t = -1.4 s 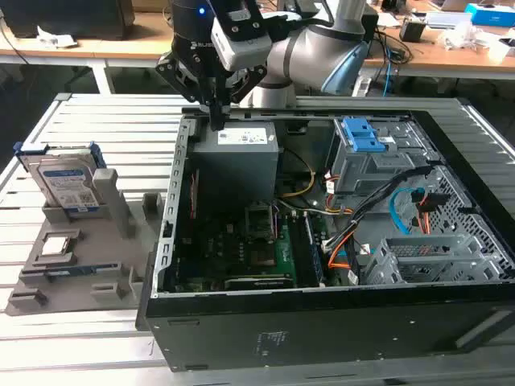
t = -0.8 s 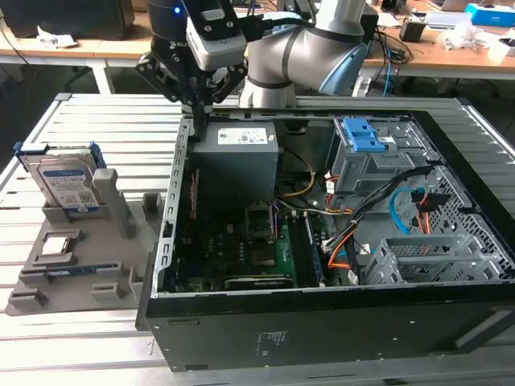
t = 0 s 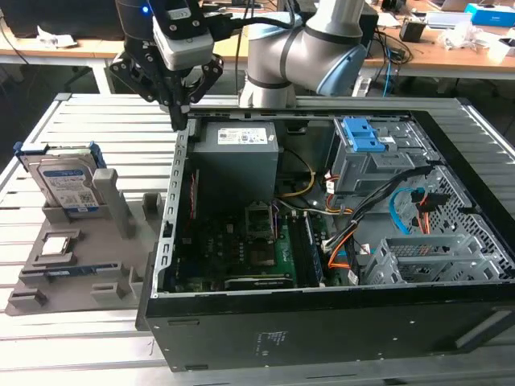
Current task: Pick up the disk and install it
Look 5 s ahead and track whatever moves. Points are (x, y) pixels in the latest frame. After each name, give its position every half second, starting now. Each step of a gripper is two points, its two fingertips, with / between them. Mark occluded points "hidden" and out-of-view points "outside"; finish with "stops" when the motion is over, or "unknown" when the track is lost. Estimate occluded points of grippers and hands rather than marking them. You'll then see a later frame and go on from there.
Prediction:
gripper: (169, 128)/(169, 128) (155, 128)/(155, 128) (147, 128)/(147, 128) (141, 128)/(141, 128) (135, 128)/(134, 128) (128, 128)/(128, 128) (121, 128)/(120, 128) (114, 128)/(113, 128) (106, 128)/(106, 128) (101, 128)/(101, 128) (95, 128)/(94, 128)

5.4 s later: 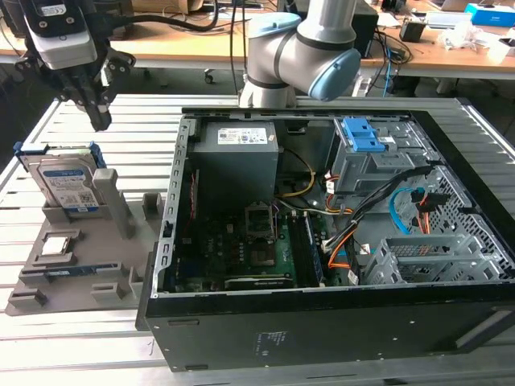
gripper: (89, 128)/(89, 128) (82, 128)/(82, 128) (76, 128)/(75, 128) (68, 128)/(67, 128) (58, 128)/(58, 128) (53, 128)/(52, 128) (47, 128)/(46, 128) (39, 128)/(39, 128) (33, 128)/(32, 128) (25, 128)/(24, 128) (18, 128)/(18, 128)

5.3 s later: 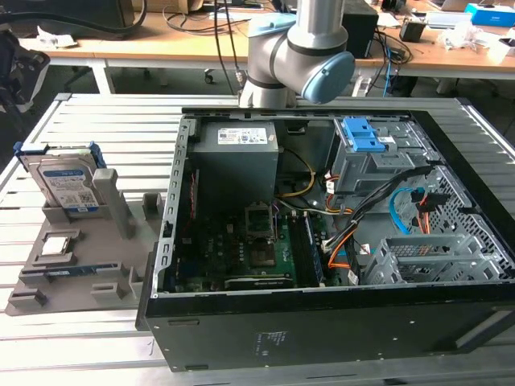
gripper: (15, 128)/(14, 128) (9, 128)/(8, 128) (2, 128)/(2, 128) outside outside outside stops

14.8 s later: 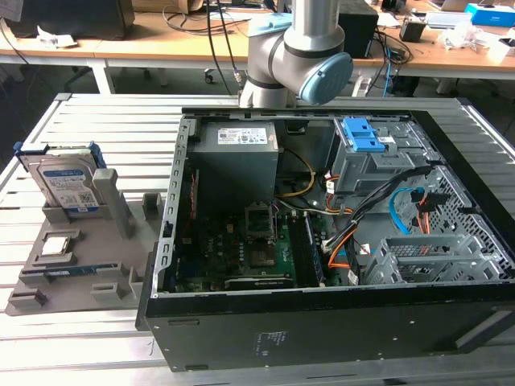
gripper: outside outside outside outside outside outside outside outside outside (3, 137)/outside (13, 135)/outside

